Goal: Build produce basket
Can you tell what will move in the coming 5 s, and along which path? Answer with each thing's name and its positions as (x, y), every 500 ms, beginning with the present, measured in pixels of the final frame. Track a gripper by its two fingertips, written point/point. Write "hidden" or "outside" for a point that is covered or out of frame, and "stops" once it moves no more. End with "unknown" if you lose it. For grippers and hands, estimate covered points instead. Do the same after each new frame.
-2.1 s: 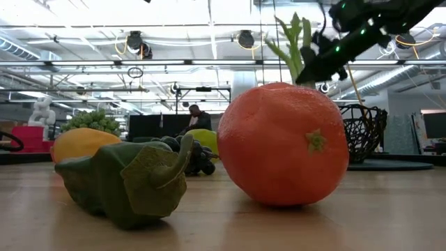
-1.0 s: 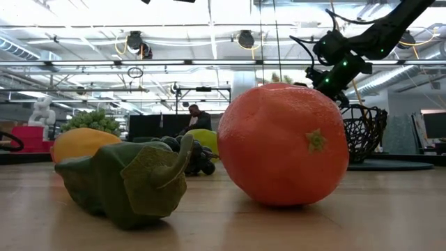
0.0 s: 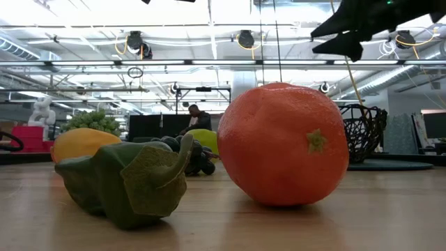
yellow lemon: (88, 153) (88, 153) (88, 153) (88, 153) (88, 153) (139, 93) (189, 33) (222, 41) (238, 73) (246, 71) (253, 67)
robot's left gripper: outside (203, 12)/(206, 4) (166, 47)/(163, 37) (126, 89)/(123, 85) (107, 131)/(105, 147) (97, 147)/(95, 160) (176, 39)/(180, 28) (235, 57)/(236, 39) (244, 93)/(246, 72) (248, 89)/(251, 65) (259, 78)/(264, 47)
robot's right gripper: (313, 34)/(314, 49) (332, 15)/(320, 35) (337, 22)/(323, 41) (338, 24)/(323, 42) (338, 25)/(323, 43) (336, 21)/(321, 40) (308, 7)/(296, 24) (308, 25)/(286, 32) (284, 55)/(264, 46) (259, 80)/(241, 61) (256, 76)/(242, 62)

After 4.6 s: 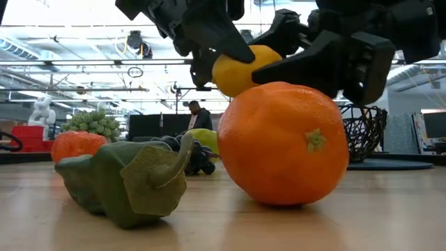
yellow lemon: (247, 71) (254, 66) (261, 61) (289, 62) (326, 88) (345, 132) (336, 148) stops
robot's left gripper: (250, 87)/(252, 63) (262, 73)/(269, 39) (219, 63)/(228, 42) (181, 84)/(190, 81) (181, 82)/(189, 78) (179, 82)/(187, 79) (119, 90)/(120, 94) (98, 98)/(94, 108) (70, 104)/(85, 115) (62, 128)/(82, 142) (68, 152)/(82, 165)
robot's right gripper: (256, 77)/(240, 60) (257, 81)/(243, 68) (254, 56)/(246, 50) (285, 60)/(286, 58) (319, 89)/(326, 88) (319, 90)/(329, 93) (312, 10)/(311, 29) (305, 3)/(300, 20) (305, 5)/(300, 20) (304, 1)/(299, 18) outside/(299, 16)

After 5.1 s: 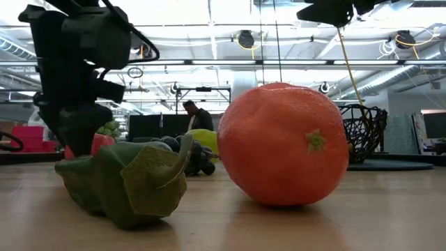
red bell pepper: (89, 153) (153, 95) (217, 37) (231, 33) (245, 29) (252, 24) (255, 24) hidden hidden hidden hidden
robot's left gripper: (72, 152)/(85, 164) (128, 114)/(136, 118) (209, 52)/(214, 50) (222, 43)/(227, 42) (234, 47)/(245, 47) (243, 39)/(258, 30) (248, 44)/(264, 34) (234, 31)/(251, 20) (201, 55)/(211, 53) (213, 51)/(222, 44) (216, 48)/(224, 41)
robot's right gripper: outside/(299, 16) outside/(298, 17) outside/(278, 17) (267, 3)/(270, 25) (261, 10)/(267, 28) (261, 13)/(268, 27) (262, 18)/(268, 28) (262, 16)/(268, 26) (265, 35)/(274, 39) (311, 97)/(305, 102) (337, 115)/(334, 113)

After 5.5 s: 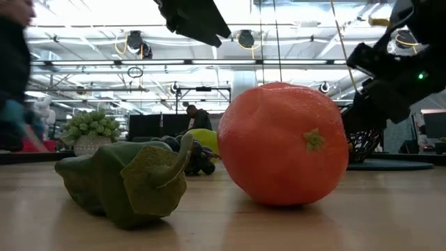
robot's left gripper: (221, 46)/(230, 37) (251, 75)/(265, 75) (271, 122)/(281, 125) (290, 124)/(299, 121) (278, 106)/(288, 105) (280, 128)/(291, 129) (288, 128)/(297, 126) (292, 127)/(301, 123) (290, 127)/(299, 123) (255, 80)/(259, 70) (233, 72)/(237, 66)
robot's right gripper: (328, 131)/(332, 127) (328, 136)/(332, 135) (325, 138)/(330, 139) (325, 138)/(328, 139) (332, 144)/(331, 146) (342, 143)/(338, 150) (331, 144)/(333, 147) (316, 149)/(322, 149) (309, 152)/(316, 152) (307, 129)/(310, 136) (300, 76)/(299, 94)

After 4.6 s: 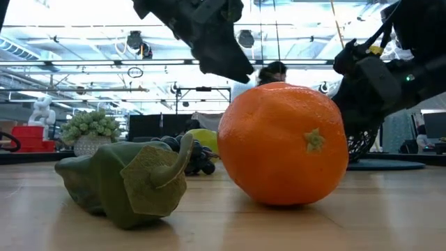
red bell pepper: hidden (286, 69) (310, 45) (323, 76) hidden hidden hidden hidden hidden hidden hidden
yellow-green pear: (203, 147) (203, 147) (203, 147) (203, 147) (203, 147) (203, 147) (203, 147) (203, 147) (207, 148) (212, 148) (215, 149)
robot's left gripper: (249, 80)/(253, 72) (233, 70)/(237, 64) (229, 65)/(233, 57) (231, 63)/(235, 55) (231, 63)/(235, 55) (229, 64)/(232, 56) (207, 104)/(210, 101) (194, 128)/(205, 129) (194, 139)/(203, 140) (208, 134)/(215, 134) (207, 137)/(217, 137)
robot's right gripper: (306, 124)/(308, 132) (300, 62)/(300, 80) (316, 45)/(325, 51) (318, 75)/(332, 73) (324, 97)/(340, 97) (318, 74)/(326, 87) (326, 64)/(325, 83) (326, 64)/(325, 83) (326, 64)/(324, 82) (324, 60)/(323, 80) (323, 58)/(322, 78)

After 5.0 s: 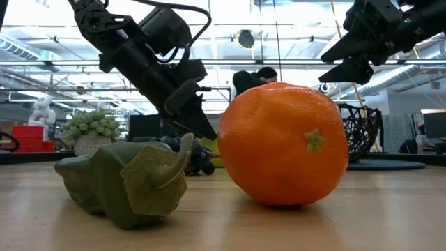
yellow-green pear: (215, 149) hidden hidden (262, 57) (270, 59) (273, 81) hidden hidden hidden hidden hidden
robot's left gripper: (207, 137)/(217, 137) (219, 145)/(231, 148) (239, 114)/(251, 109) (263, 49)/(277, 41) (261, 59)/(275, 54) (269, 81)/(285, 78) (265, 82)/(285, 78) (234, 45)/(247, 35) (200, 55)/(207, 48) (182, 74)/(188, 67) (185, 70)/(192, 59)
robot's right gripper: (323, 58)/(322, 78) (323, 58)/(321, 78) (323, 57)/(321, 77) (329, 38)/(324, 61) (332, 32)/(326, 56) (333, 35)/(327, 58) (332, 37)/(327, 58) (335, 44)/(329, 64) (325, 52)/(317, 75) (321, 76)/(305, 95) (297, 122)/(286, 129)

